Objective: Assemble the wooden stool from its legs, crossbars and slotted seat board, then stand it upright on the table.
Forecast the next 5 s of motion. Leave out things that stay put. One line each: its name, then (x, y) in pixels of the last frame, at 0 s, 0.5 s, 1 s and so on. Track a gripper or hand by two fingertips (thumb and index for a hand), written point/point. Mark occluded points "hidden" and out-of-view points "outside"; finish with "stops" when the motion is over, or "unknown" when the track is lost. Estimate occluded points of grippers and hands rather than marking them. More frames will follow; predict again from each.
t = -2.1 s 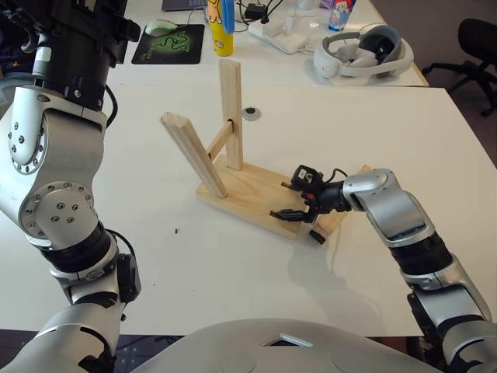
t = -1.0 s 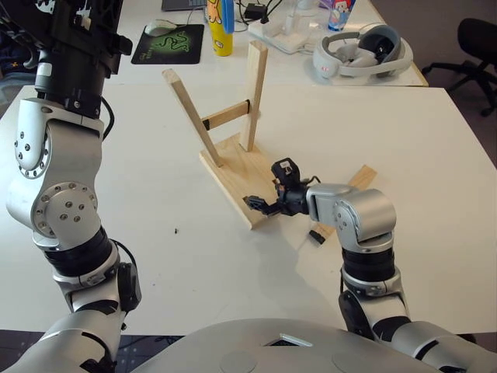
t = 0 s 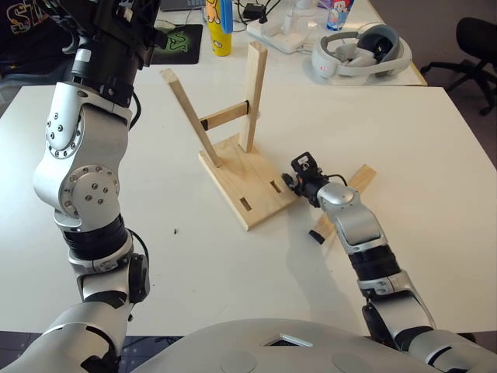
wooden seat board with two legs and crossbar: (236, 155) (215, 166) stops
wooden leg with attached crossbar: hidden hidden hidden (257, 16) (205, 14) (180, 34) (170, 53) (168, 50) (192, 38) (202, 40) (208, 36)
left gripper: outside outside outside (318, 57)/(294, 55) (261, 67)/(238, 55) (220, 103)/(200, 86) (203, 120)/(181, 105) (200, 107)/(175, 92) (219, 93)/(194, 74) (217, 95)/(192, 75) (215, 92)/(190, 71)
right gripper: (283, 175)/(292, 174) (256, 174)/(268, 170) (294, 60)/(314, 53) outside outside (314, 0)/(346, 0) (309, 22)/(344, 19) (277, 34)/(312, 30) (224, 12)/(252, 12) (240, 0)/(260, 0) (245, 0)/(264, 0)
human hand on the left: outside outside outside outside outside (11, 8)/(6, 2) (39, 33)/(39, 35) (71, 60)/(73, 71) (78, 66)/(76, 79) (77, 66)/(74, 80) (75, 68)/(72, 82)

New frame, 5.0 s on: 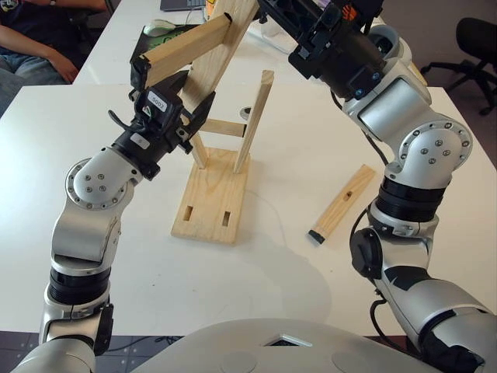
wooden leg with attached crossbar: (208, 36) (222, 37) (280, 53) (297, 33) (303, 31) (309, 35) (318, 37) (313, 37) (308, 39) (305, 36) (303, 47)
left gripper: (215, 92)/(190, 71) (223, 82)/(180, 72) (237, 118)/(218, 99) (213, 84)/(199, 83) (238, 44)/(231, 66) (277, 5)/(276, 51) (291, 37)/(290, 84) (310, 74)/(293, 97) (307, 74)/(288, 89) (303, 62)/(285, 78) (291, 81)/(272, 83)
right gripper: (245, 0)/(264, 0) (250, 0)/(269, 0) (282, 0)/(303, 0) outside outside outside outside outside outside outside outside

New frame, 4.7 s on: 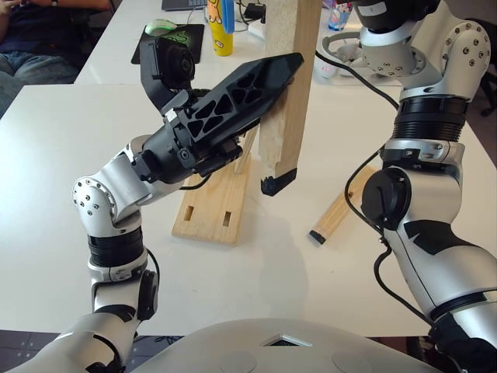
wooden leg with attached crossbar: (304, 35) (301, 54) (298, 72) (280, 67) (242, 19) (307, 34) (309, 38) (319, 32) (330, 27) (311, 71) (291, 116)
left gripper: (302, 58)/(283, 73) (283, 97)/(265, 90) (267, 130)/(249, 106) (254, 108)/(240, 92) (231, 6)/(232, 17) (316, 37)/(294, 58) (305, 68)/(285, 76) (272, 61)/(253, 69) (238, 54)/(221, 62) (210, 130)/(193, 128) (182, 206)/(165, 194)

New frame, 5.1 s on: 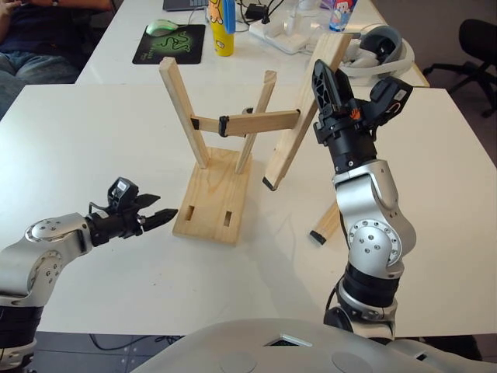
wooden seat board with two legs and crossbar: (214, 167) (217, 166) (229, 161) (229, 161) (229, 161) (229, 160) (233, 159) (237, 157) stops
wooden leg with attached crossbar: (289, 116) (284, 118) (290, 125) (285, 139) (281, 149) (276, 158) (275, 157) (276, 146) (279, 141) (274, 159) (274, 162)
left gripper: (178, 211)/(160, 197) (194, 240)/(180, 221) (230, 219)/(217, 199) (223, 218)/(212, 198) (220, 218)/(211, 197) (217, 217)/(210, 195) (219, 219)/(211, 198) (219, 222)/(212, 200) (216, 222)/(211, 199) (211, 221)/(208, 198) (210, 220)/(208, 198)
right gripper: (318, 60)/(336, 66) (310, 62)/(329, 68) (313, 77)/(331, 82) (310, 96)/(326, 102) (304, 109)/(321, 115) (297, 120)/(315, 127) (292, 122)/(311, 126) (292, 110)/(312, 114) (295, 107)/(317, 111) (290, 127)/(311, 131) (291, 134)/(312, 138)

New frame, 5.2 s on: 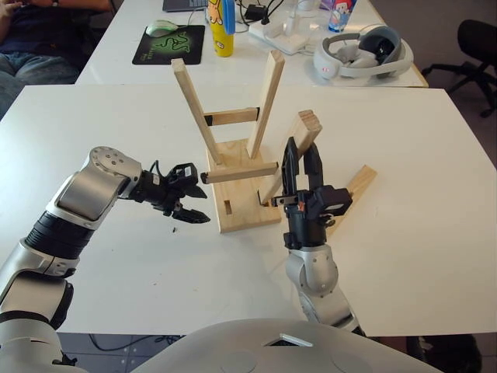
wooden leg with attached crossbar: (274, 163) (283, 163) (277, 164) (275, 162) (274, 159) (275, 161) (278, 156) (280, 154) (280, 151) (277, 153) (275, 156)
right gripper: (291, 138)/(313, 141) (300, 134)/(322, 138) (292, 134)/(314, 138) (288, 131)/(310, 135) (287, 127)/(308, 130) (290, 131)/(311, 134) (293, 124)/(314, 127) (296, 121)/(317, 125) (296, 117)/(318, 121) (290, 121)/(311, 123) (286, 125)/(307, 127)

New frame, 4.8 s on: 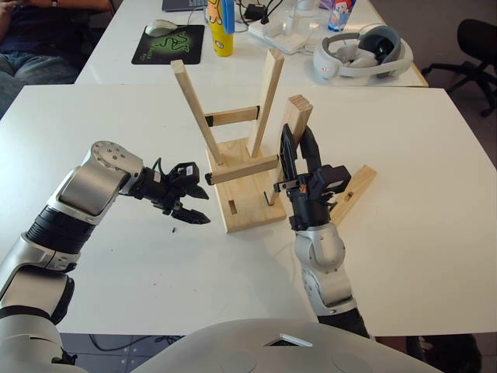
wooden leg with attached crossbar: (275, 155) (276, 157) (277, 160) (298, 117) (318, 73) (292, 67) (277, 65) (268, 75) (269, 130) (271, 145) (271, 122)
left gripper: (210, 221)/(209, 199) (209, 221)/(209, 199) (207, 221)/(208, 199) (235, 213)/(231, 190) (263, 204)/(254, 181) (276, 178)/(259, 158) (256, 154)/(235, 141) (240, 141)/(218, 129) (231, 156)/(210, 146) (216, 154)/(195, 144) (217, 152)/(196, 138)
right gripper: (285, 124)/(306, 125) (287, 128)/(308, 130) (288, 132)/(310, 134) (331, 72)/(348, 76) (374, 12)/(386, 18) (339, 2)/(352, 10) (326, 12)/(340, 26) (314, 32)/(331, 45) (287, 88)/(308, 91) (278, 104)/(299, 102) (283, 73)/(303, 75)

